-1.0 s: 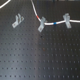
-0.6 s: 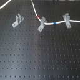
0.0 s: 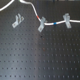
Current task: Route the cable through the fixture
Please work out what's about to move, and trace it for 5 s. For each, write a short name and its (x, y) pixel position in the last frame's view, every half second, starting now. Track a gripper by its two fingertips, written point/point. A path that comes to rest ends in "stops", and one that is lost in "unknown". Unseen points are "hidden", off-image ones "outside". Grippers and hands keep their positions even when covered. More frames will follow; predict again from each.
white cable with colored bands: (37, 16) (38, 17) (37, 17) (37, 18) (37, 18) (37, 19) (37, 19) (37, 20) (37, 20) (37, 20) (37, 21)
robot gripper: (19, 1)/(20, 1) (19, 13)/(21, 12) (18, 14)/(20, 14) (18, 15)/(19, 15) (17, 15)/(19, 15) (17, 14)/(19, 15) (18, 15)/(20, 15) (19, 15)/(20, 16) (19, 16)/(21, 16) (20, 16)/(21, 17) (19, 15)/(21, 16)

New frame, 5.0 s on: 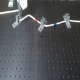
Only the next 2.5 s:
white cable with colored bands: (37, 21) (36, 22) (35, 22) (35, 22) (35, 23) (35, 23)
robot gripper: (19, 15)/(21, 16) (18, 13)/(19, 14) (17, 13)/(18, 14) (15, 12)/(17, 13) (13, 12)/(15, 12) (14, 12)/(15, 11)

